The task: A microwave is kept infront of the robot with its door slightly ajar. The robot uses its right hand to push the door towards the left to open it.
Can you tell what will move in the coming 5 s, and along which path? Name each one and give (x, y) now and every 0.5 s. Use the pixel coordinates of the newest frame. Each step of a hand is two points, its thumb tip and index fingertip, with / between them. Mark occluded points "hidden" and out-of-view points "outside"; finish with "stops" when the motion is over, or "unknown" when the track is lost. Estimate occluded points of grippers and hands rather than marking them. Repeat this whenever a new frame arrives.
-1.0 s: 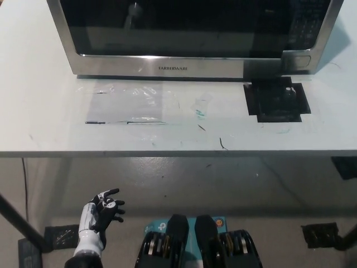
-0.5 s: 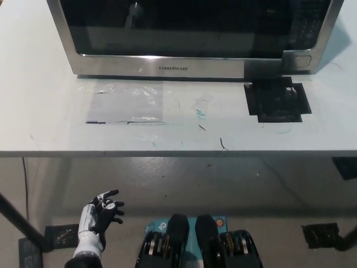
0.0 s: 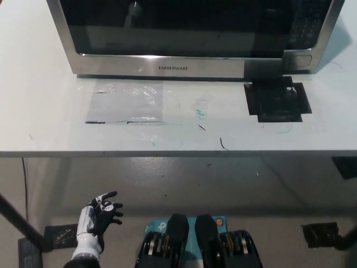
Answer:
microwave door with dark glass: (171, 35) (171, 35) (171, 35) (171, 35) (171, 35) (170, 36) (168, 42) (172, 55) (169, 70) (143, 95) (96, 114)
left robot hand: (113, 206)/(117, 193) (113, 211)/(117, 198) (110, 222)/(114, 210) (111, 224)/(115, 212) (113, 224)/(118, 211) (114, 223)/(118, 210) (114, 223)/(119, 210) (114, 224)/(119, 211) (114, 223)/(119, 211) (115, 220)/(120, 207) (117, 216)/(121, 202)
right robot hand: outside (324, 28)/(341, 0) (305, 37)/(327, 20) (311, 28)/(322, 12) (305, 24)/(315, 7) (291, 32)/(306, 15) (280, 56)/(300, 36) (268, 102)/(285, 73) (252, 163)/(268, 134) (235, 223)/(231, 187) (242, 228)/(237, 193)

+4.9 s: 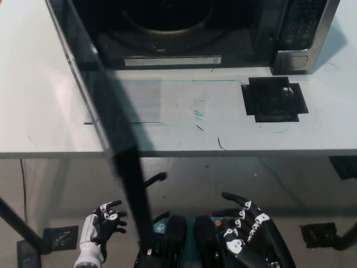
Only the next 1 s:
microwave door with dark glass: (104, 111) (60, 126) (43, 134)
right robot hand: (228, 231)/(222, 194) (295, 220)/(298, 189) (323, 238)/(329, 215)

